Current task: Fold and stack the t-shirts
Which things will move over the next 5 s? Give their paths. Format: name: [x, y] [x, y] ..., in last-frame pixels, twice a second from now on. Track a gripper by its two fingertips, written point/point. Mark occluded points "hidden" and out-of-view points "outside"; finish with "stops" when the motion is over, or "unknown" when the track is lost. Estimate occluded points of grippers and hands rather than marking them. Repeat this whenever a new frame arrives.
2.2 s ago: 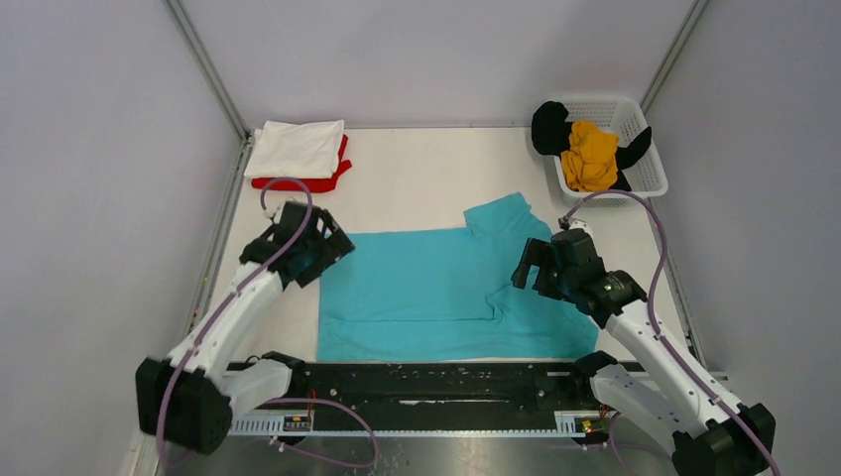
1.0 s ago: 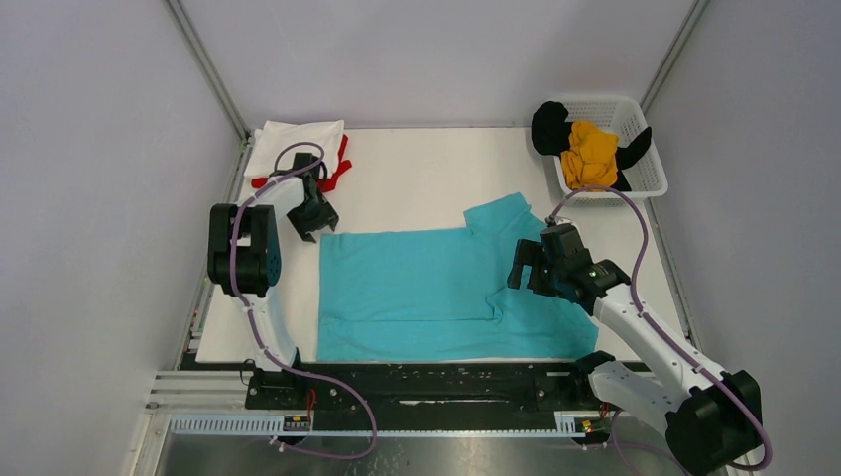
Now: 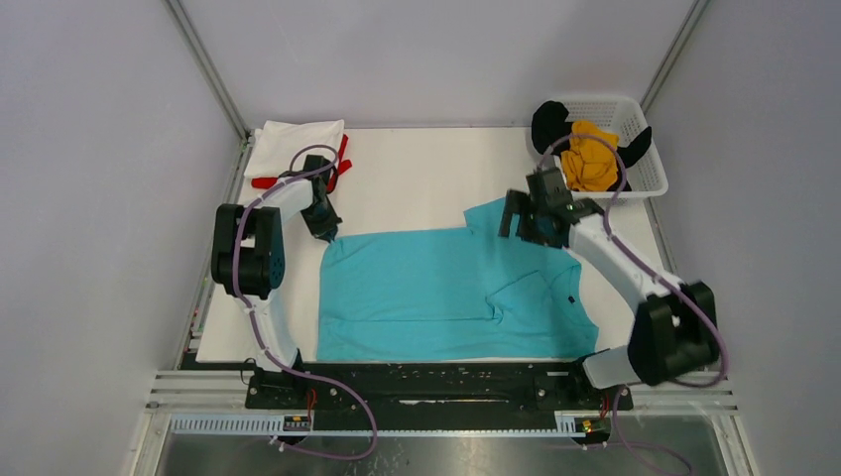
turquoise t-shirt: [457, 291] [457, 291] [457, 291] [457, 291] [457, 292] [457, 293] [457, 303] [456, 316] stops
robot's left gripper: [330, 240]/[331, 240] [333, 240]/[334, 240] [334, 241]/[335, 241] [333, 243]/[334, 242] [333, 241]/[334, 241] [329, 242]/[330, 241] [330, 258]/[331, 258] [322, 269]/[323, 268] [320, 278]/[321, 277] [292, 302]/[318, 273] [323, 294]/[351, 270]
robot's right gripper: [502, 234]/[538, 241] [492, 175]/[523, 182] [490, 188]/[520, 196] [494, 200]/[514, 203] [507, 204]/[507, 204] [514, 218]/[514, 218] [526, 258]/[526, 258] [545, 278]/[545, 278] [535, 303]/[536, 303] [513, 335]/[551, 330] [473, 317]/[508, 315]

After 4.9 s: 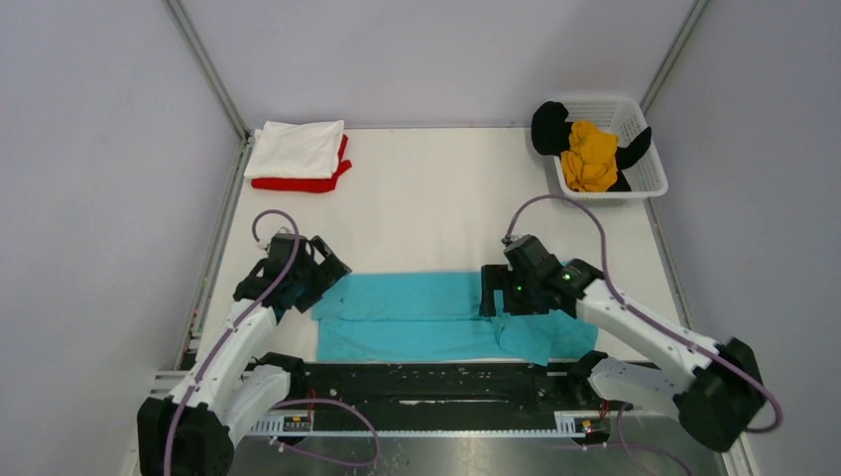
turquoise t-shirt: [456, 317] [456, 317] [450, 308] [441, 290] [450, 270] [460, 271] [460, 271] [460, 270] [461, 260] [468, 243] [468, 243]
robot's left gripper: [321, 294]/[348, 269] [329, 289]/[357, 266] [371, 294]/[402, 283] [378, 303]/[408, 292] [430, 311]/[461, 302] [450, 319]/[484, 313] [408, 289]/[443, 283] [370, 298]/[404, 289] [372, 294]/[406, 286] [385, 302]/[418, 296] [405, 336]/[426, 337]
robot's right gripper: [481, 312]/[516, 311] [448, 332]/[481, 325] [490, 312]/[524, 324] [468, 239]/[499, 250] [444, 201]/[473, 208] [438, 191]/[467, 198] [461, 216]/[495, 217] [450, 272]/[485, 270] [454, 258]/[488, 258] [460, 231]/[493, 230] [485, 274]/[520, 279]

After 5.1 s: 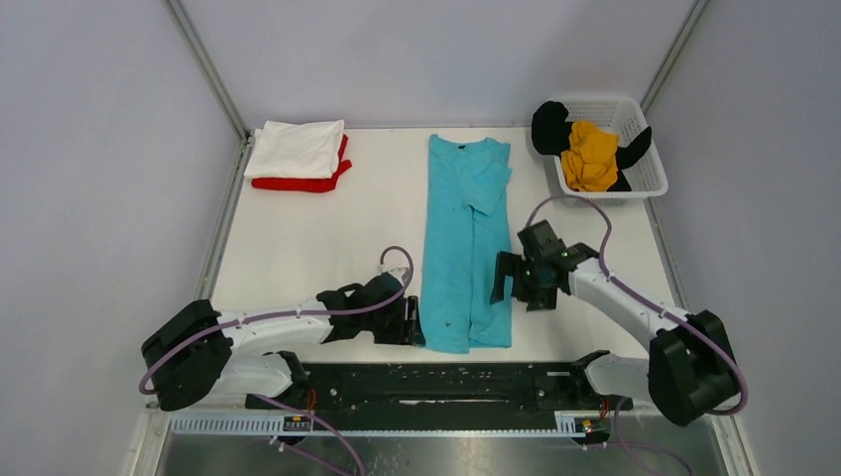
turquoise t-shirt: [468, 243] [468, 243] [468, 245] [469, 251] [469, 242] [469, 227] [470, 222] [470, 221] [470, 221] [470, 221] [466, 242]
robot's left gripper: [405, 341]/[424, 342] [429, 344]/[431, 344] [431, 345]/[432, 345] [422, 361]/[422, 361] [438, 306]/[439, 306] [435, 250]/[436, 249] [438, 229]/[441, 229] [413, 233]/[445, 228] [411, 286]/[433, 282] [432, 282]/[435, 281] [423, 304]/[424, 304]
robot's right gripper: [490, 301]/[525, 308] [491, 344]/[514, 349] [496, 339]/[504, 342] [499, 365]/[499, 365] [493, 319]/[493, 319] [497, 265]/[497, 265] [498, 240]/[498, 240] [489, 233]/[519, 246] [497, 282]/[520, 293] [501, 283]/[512, 288] [507, 307]/[507, 307]

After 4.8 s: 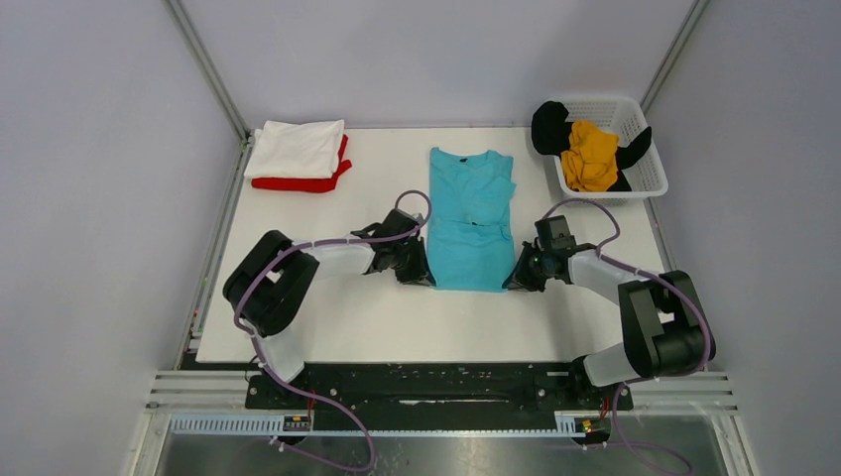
turquoise t-shirt: [470, 221] [461, 267] [456, 280] [455, 269] [453, 262] [457, 256] [459, 257] [457, 256] [432, 237] [371, 183] [332, 145]
robot's left gripper: [433, 284]/[434, 283] [417, 337]/[418, 337] [411, 317]/[412, 317] [403, 255]/[404, 255] [409, 225]/[409, 225] [409, 210]/[429, 203] [403, 238]/[430, 234] [435, 245]/[442, 246] [399, 212]/[401, 213] [337, 153]/[338, 153] [317, 122]/[318, 123]
robot's right gripper: [505, 286]/[505, 286] [502, 344]/[502, 344] [501, 332]/[501, 332] [501, 278]/[501, 278] [500, 246]/[500, 246] [490, 215]/[515, 232] [497, 240]/[524, 257] [512, 252]/[541, 266] [526, 255]/[558, 269] [546, 252]/[580, 268] [549, 251]/[583, 268]

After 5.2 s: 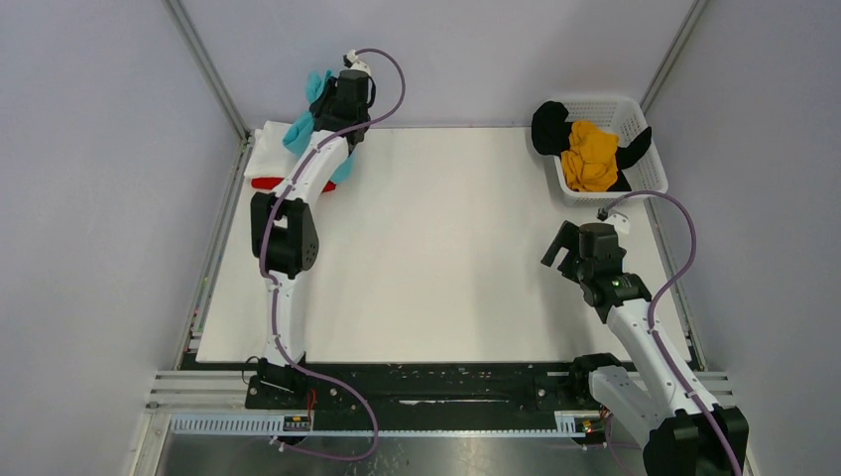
turquoise t-shirt: [321, 131] [315, 128] [310, 129] [304, 136] [301, 138] [300, 145] stops
robot's left gripper: [311, 108]/[312, 109] [299, 100]/[300, 101] [297, 110]/[298, 110] [279, 120]/[280, 120] [274, 121]/[275, 121] [245, 123]/[278, 124] [267, 137]/[301, 127] [301, 148]/[330, 132] [311, 164]/[337, 145] [286, 153]/[314, 130] [333, 245]/[366, 232]

